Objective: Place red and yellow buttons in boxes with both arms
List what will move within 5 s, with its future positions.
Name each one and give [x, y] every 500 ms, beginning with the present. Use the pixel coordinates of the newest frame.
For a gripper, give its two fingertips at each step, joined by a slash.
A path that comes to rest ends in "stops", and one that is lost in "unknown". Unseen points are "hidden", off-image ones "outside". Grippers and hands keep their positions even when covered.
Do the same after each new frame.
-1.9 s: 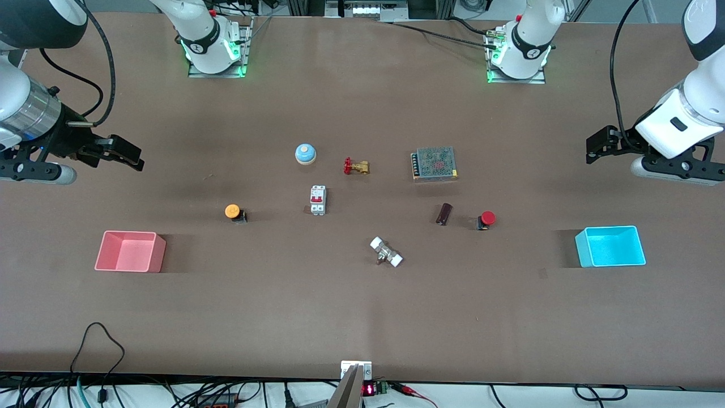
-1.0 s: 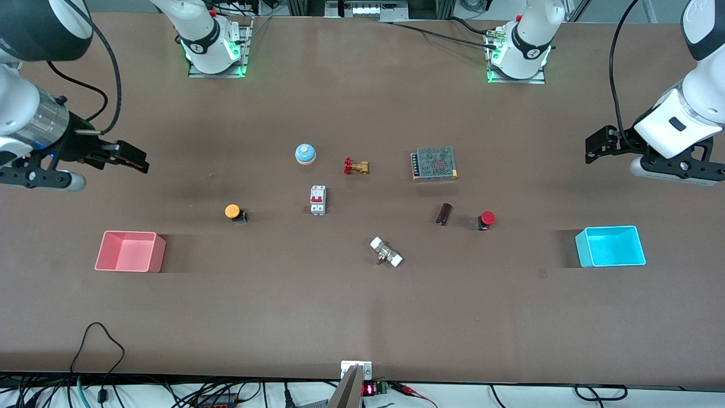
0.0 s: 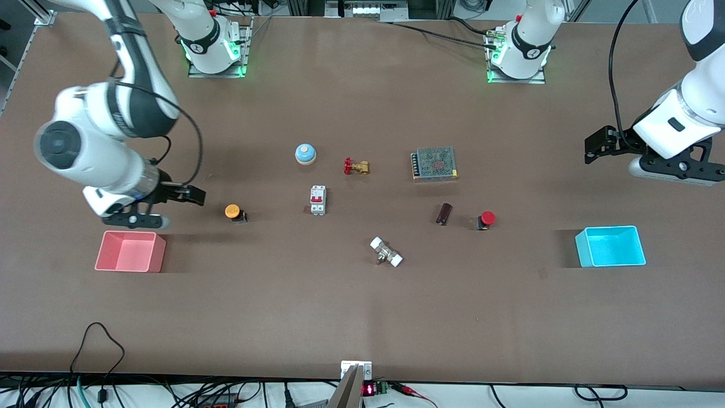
yellow push button: [236, 213] [236, 213] [236, 213] [236, 213] [236, 213] [236, 213] [227, 215] [195, 220] [123, 226] [109, 236] [117, 241]
red push button: [485, 220] [485, 220] [485, 220] [485, 220] [485, 220] [485, 220] [485, 222] [489, 227] [526, 234] [600, 245] [606, 245]
robot's left gripper: [587, 160]/[632, 166] [555, 173]/[595, 180] [506, 205]/[541, 211] [485, 221]/[516, 225] [469, 217]/[498, 220] [467, 219]/[495, 222] [470, 222]/[489, 224] [482, 228]/[494, 229] [522, 238]/[536, 239] [603, 247]/[618, 246] [619, 250]/[632, 250]
robot's right gripper: [166, 199]/[200, 202] [195, 203]/[227, 203] [213, 214]/[243, 212] [217, 216]/[247, 214] [219, 215]/[248, 213] [225, 215]/[246, 213] [230, 216]/[242, 214] [189, 222]/[203, 221] [117, 225]/[133, 225] [104, 238]/[118, 238] [112, 247]/[126, 247]

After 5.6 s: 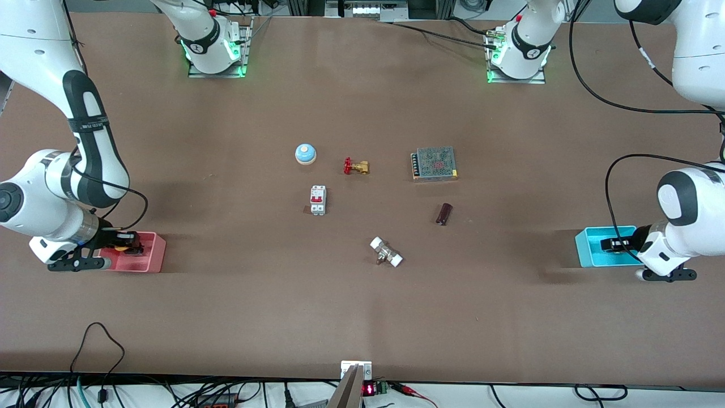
robot's left gripper: [605, 247]/[617, 247] [600, 247]/[611, 247] [595, 249]/[610, 248] [594, 247]/[624, 248] [609, 234]/[643, 235] [611, 215]/[649, 218] [623, 203]/[666, 206] [615, 194]/[659, 199] [614, 189]/[659, 195] [620, 164]/[666, 170] [620, 163]/[665, 169]
robot's right gripper: [124, 247]/[137, 246] [128, 246]/[142, 245] [127, 246]/[143, 245] [121, 246]/[146, 244] stops

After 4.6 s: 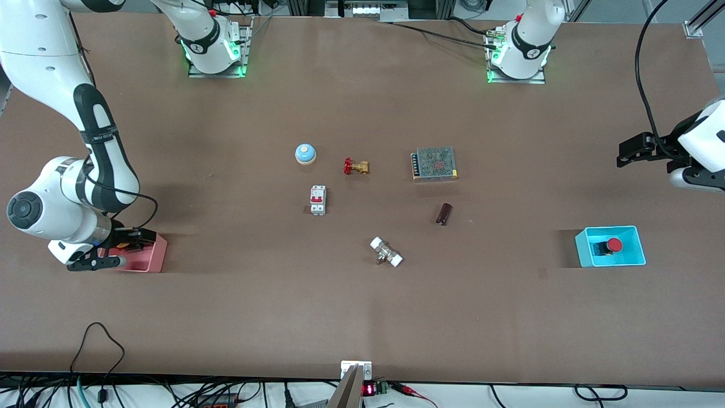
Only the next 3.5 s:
robot's left gripper: [620, 163]/[665, 169] [620, 163]/[665, 169] [618, 161]/[664, 167] [610, 151]/[656, 157] [605, 150]/[650, 157] stops
robot's right gripper: [123, 244]/[153, 241] [118, 245]/[148, 242] [106, 245]/[138, 242] [79, 230]/[115, 225] [42, 181]/[85, 176] [40, 160]/[87, 155] [57, 157]/[104, 154] [59, 156]/[105, 153]

